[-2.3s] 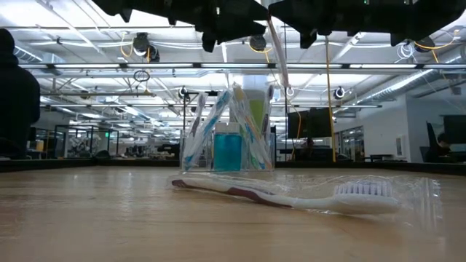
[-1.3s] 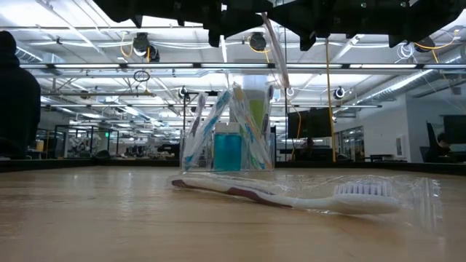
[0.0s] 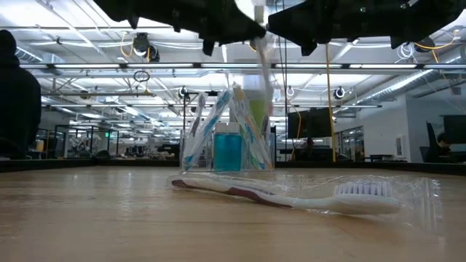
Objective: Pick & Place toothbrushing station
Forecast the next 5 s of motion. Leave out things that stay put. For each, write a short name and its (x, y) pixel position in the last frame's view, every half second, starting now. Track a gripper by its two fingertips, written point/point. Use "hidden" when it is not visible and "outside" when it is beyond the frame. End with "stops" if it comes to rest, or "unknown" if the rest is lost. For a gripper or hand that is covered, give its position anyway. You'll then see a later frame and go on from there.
wrapped orange and white toothbrush: (263, 52) (234, 78) (205, 103) (198, 120) (197, 125) (195, 126) (195, 125) (196, 125) (196, 125) (197, 125) hidden
robot's left gripper: (264, 30)/(264, 29) (212, 41)/(213, 40) (209, 75)/(209, 75) (208, 100)/(208, 100) (206, 110)/(208, 109) (198, 115)/(203, 115) (192, 120)/(203, 118) (190, 122)/(200, 113) (203, 97)/(205, 82) (242, 79)/(229, 65) (240, 174)/(216, 173)
robot's right gripper: (269, 20)/(268, 26) (268, 36)/(269, 43) (268, 37)/(269, 42) (268, 37)/(269, 43) (268, 38)/(269, 43) stops

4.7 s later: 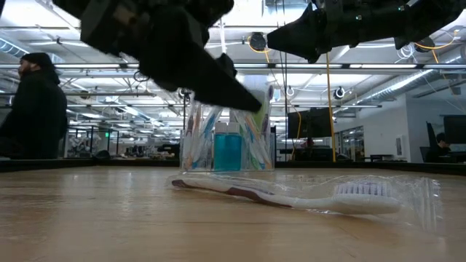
wrapped purple and white toothbrush: (300, 197) (299, 197) (273, 172) hidden hidden (237, 2) (239, 3) (246, 16) (257, 55) (268, 94) (270, 115)
robot's left gripper: (255, 99)/(240, 86) (233, 188)/(210, 192) (235, 179)/(234, 179) (204, 42)/(203, 41) outside outside outside (251, 10)/(253, 7) (228, 46)/(238, 45) (222, 64)/(229, 61) (219, 72)/(223, 69)
robot's right gripper: (268, 39)/(269, 44) (269, 43)/(269, 48) (269, 43)/(269, 48) (269, 44)/(270, 49) outside/(266, 6) outside outside outside (255, 28)/(255, 29) (276, 62)/(276, 62) (277, 87)/(278, 88)

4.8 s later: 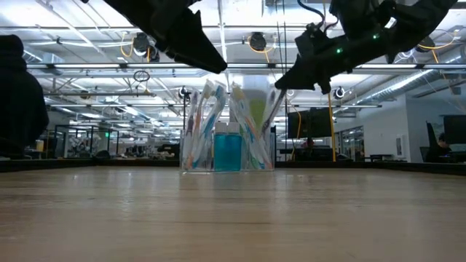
wrapped purple and white toothbrush: (271, 114) (270, 118) (269, 126) stops
robot's left gripper: (221, 69)/(225, 65) (220, 72)/(223, 71) (219, 79)/(224, 77) (219, 80)/(224, 78) (210, 80)/(212, 80) (164, 54)/(165, 47) (131, 4)/outside (105, 25)/(97, 11) (99, 38)/(89, 26) (113, 62)/(105, 53) (116, 70)/(108, 62)
robot's right gripper: (278, 83)/(278, 83) (275, 90)/(276, 90) (267, 107)/(268, 108) (261, 108)/(265, 109) (268, 103)/(273, 105) (290, 54)/(293, 59) (319, 45)/(321, 51) (338, 43)/(338, 49) (354, 49)/(354, 55) (352, 64)/(352, 71) (352, 77)/(352, 83)

